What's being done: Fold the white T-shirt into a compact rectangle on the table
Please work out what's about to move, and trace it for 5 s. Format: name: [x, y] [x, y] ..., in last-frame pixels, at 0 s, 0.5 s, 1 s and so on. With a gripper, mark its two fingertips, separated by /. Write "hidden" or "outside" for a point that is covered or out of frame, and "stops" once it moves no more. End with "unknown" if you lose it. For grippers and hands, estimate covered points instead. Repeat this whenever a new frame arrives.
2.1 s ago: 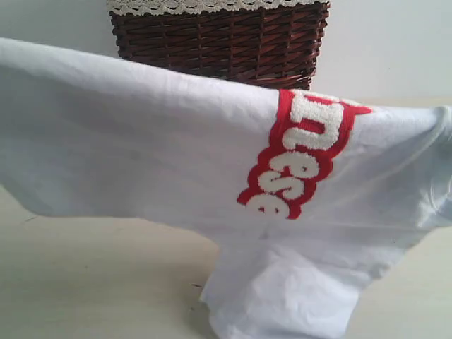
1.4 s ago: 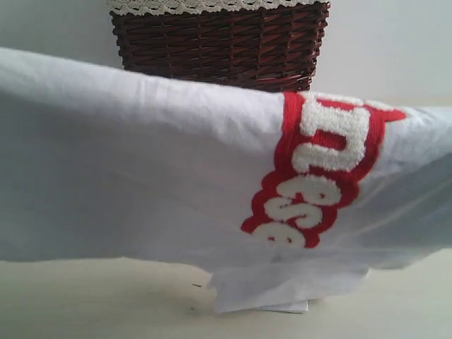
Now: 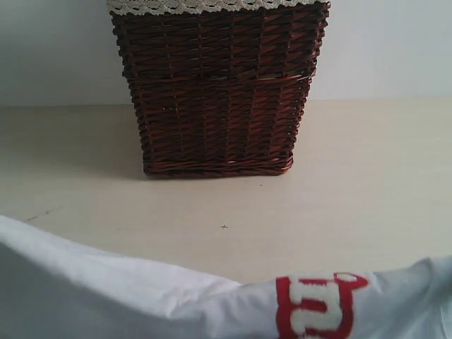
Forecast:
white T-shirt with red lettering: [191, 301] [235, 230] [250, 218] [261, 210] [261, 210] [250, 214] [207, 232] [198, 253] stops
robot's left gripper: outside [1, 128]/[5, 130] outside/[42, 138] outside/[13, 72] [120, 206]/[120, 206] [103, 223]/[104, 223] [50, 310]/[51, 310] [81, 266]/[81, 266] [31, 112]/[31, 113] outside outside
robot's right gripper: outside [440, 164]/[443, 163] [414, 149]/[443, 136] [404, 134]/[408, 133] [363, 165]/[363, 165] [353, 176]/[353, 176] [355, 166]/[355, 166] [332, 178]/[332, 178] [307, 135]/[321, 124] [334, 75]/[352, 63] [337, 70]/[355, 58]

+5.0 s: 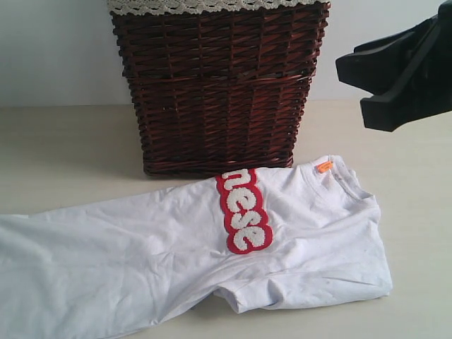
white T-shirt with red lettering: [198, 253] [198, 253] [198, 253] [198, 253] [198, 253] [198, 253] [198, 253] [198, 253] [198, 253] [198, 257] [194, 270]
robot's right gripper: [337, 70]/[355, 58] [337, 70]/[355, 58] [336, 70]/[355, 59] [336, 70]/[355, 59] [336, 70]/[355, 59] [336, 63]/[356, 55] [334, 281]/[337, 261] [347, 300]/[354, 257] [320, 326]/[327, 283] [333, 288]/[334, 286] [308, 319]/[308, 316]

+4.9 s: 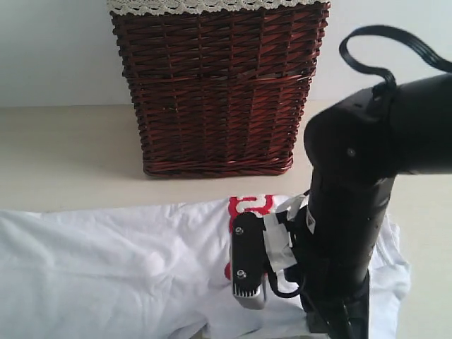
white T-shirt with red lettering: [199, 273] [173, 258] [191, 267] [191, 267] [191, 267] [191, 267] [191, 267] [192, 269] [195, 271] [199, 273] [200, 273]
robot's right gripper: [317, 328]/[317, 325] [269, 201]/[268, 190] [307, 174]/[327, 140] outside outside/[203, 336] outside/[213, 316] [241, 316]/[240, 314] outside [206, 318]/[205, 316] [187, 289]/[186, 283] [240, 255]/[243, 241]

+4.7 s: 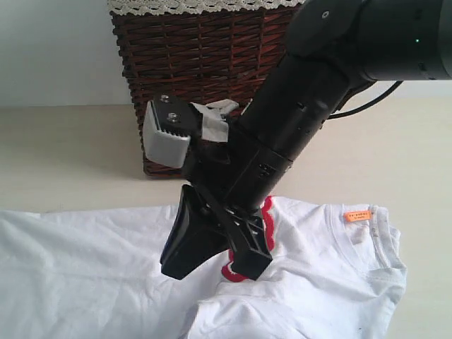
white T-shirt with red lettering: [200, 273] [200, 273] [200, 273] [200, 273] [201, 274] [195, 274] [187, 270] [195, 274] stops
robot's right gripper: [166, 275]/[166, 269] [262, 262]/[267, 244] outside outside outside [327, 278]/[327, 269] [316, 250]/[322, 205] [305, 193]/[320, 149] [306, 225]/[329, 188] outside outside

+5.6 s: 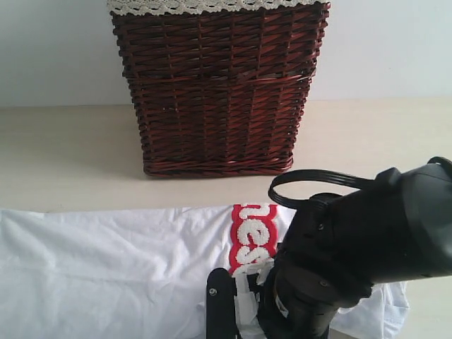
robot's right gripper: outside outside outside outside outside outside outside outside outside outside [306, 259]/[305, 257]

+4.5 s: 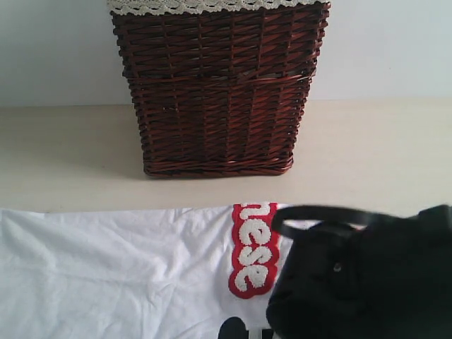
robot's right gripper: outside [306, 259]/[305, 257] [279, 243]/[274, 210] [277, 202]/[276, 173] [328, 210]/[358, 189] [287, 284]/[324, 266] [258, 292]/[291, 271] [268, 311]/[295, 293] [279, 305]/[280, 305] [286, 256]/[286, 256] [310, 177]/[311, 177]

